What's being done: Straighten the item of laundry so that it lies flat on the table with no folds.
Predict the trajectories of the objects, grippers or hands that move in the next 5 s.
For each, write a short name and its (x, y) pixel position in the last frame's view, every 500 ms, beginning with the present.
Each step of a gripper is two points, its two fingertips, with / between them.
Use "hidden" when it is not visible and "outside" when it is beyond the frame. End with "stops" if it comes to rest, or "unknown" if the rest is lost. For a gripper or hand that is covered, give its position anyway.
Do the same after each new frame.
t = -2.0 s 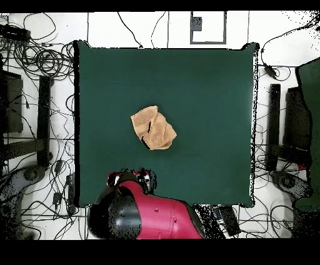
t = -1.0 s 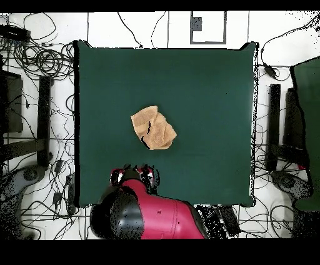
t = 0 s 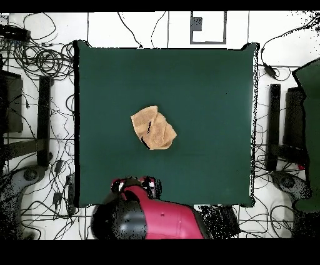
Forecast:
gripper: (132, 176)/(145, 176) (159, 180)/(172, 181) (154, 179)/(167, 180) (155, 181)/(168, 182) (154, 182)/(167, 183) (154, 180)/(166, 181) (159, 187)/(172, 188) (197, 188)/(210, 191) (196, 184)/(209, 186) (188, 177)/(199, 177) (180, 171)/(191, 170)

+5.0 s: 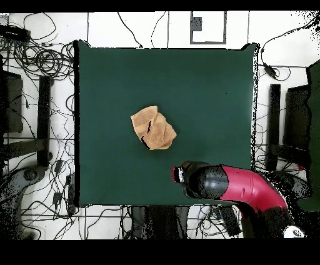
orange towel: (154, 128) (154, 128) (154, 128) (154, 128) (154, 128) (154, 123) (155, 115) (163, 109) (169, 108) stops
gripper: (180, 170)/(191, 169) (176, 165)/(186, 163) (166, 160)/(175, 158) (155, 156)/(163, 153) (153, 153)/(162, 151) (152, 142)/(161, 140) (150, 129)/(159, 127) (153, 122)/(163, 120) (155, 120)/(165, 119) (157, 119)/(167, 117) (160, 114)/(170, 112)

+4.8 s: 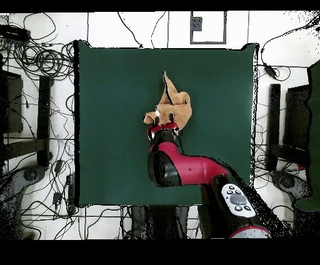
orange towel: (171, 108) (171, 108) (173, 110) (175, 111) (175, 112) (175, 112) (174, 113) (169, 119) (161, 132) (157, 142) (157, 145)
gripper: (159, 117)/(169, 115) (162, 109)/(173, 107) (168, 112)/(178, 110) (175, 117)/(184, 115) (175, 115)/(185, 113) (175, 115)/(185, 114) (181, 114)/(181, 114) (176, 122)/(176, 122) (163, 144)/(163, 144) (156, 155)/(156, 155) (150, 157)/(158, 159)

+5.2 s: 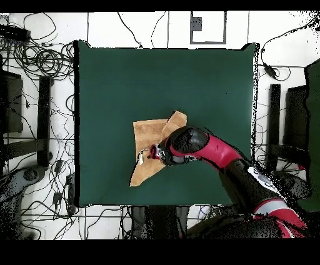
orange towel: (157, 146) (157, 145) (157, 144) (157, 144) (157, 144) (157, 144) (157, 143) (157, 143) (157, 141) (158, 139) (159, 139)
gripper: (149, 158)/(158, 159) (151, 151)/(160, 151) (158, 133)/(168, 131) (164, 130)/(174, 129) (165, 128)/(175, 127) (164, 128)/(173, 127) (164, 127)/(173, 126) (165, 126)/(173, 124) (165, 120)/(174, 117) (173, 116)/(182, 113) (175, 115)/(184, 112)

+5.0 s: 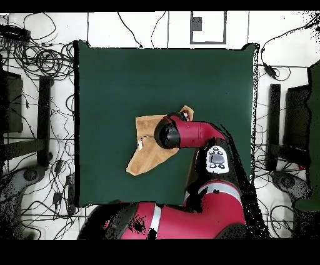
gripper: (175, 115)/(184, 112) (175, 118)/(184, 117) (174, 126)/(183, 126) (174, 125)/(183, 125) (174, 124)/(183, 123) (173, 128)/(182, 127) (173, 134)/(182, 133) (173, 134)/(182, 133) (174, 134)/(184, 134) (187, 141)/(197, 140) (200, 143)/(210, 142)

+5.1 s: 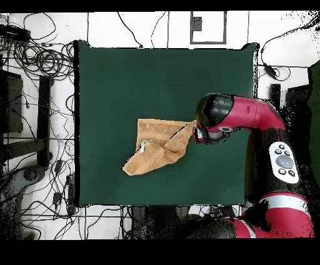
gripper: (200, 142)/(210, 142) (201, 130)/(212, 129) (192, 119)/(202, 118) (177, 125)/(188, 126) (164, 131)/(174, 133) (156, 134)/(166, 137) (153, 135)/(163, 137) (153, 142)/(162, 145) (153, 149)/(162, 151) (153, 151)/(161, 153) (151, 157)/(159, 159)

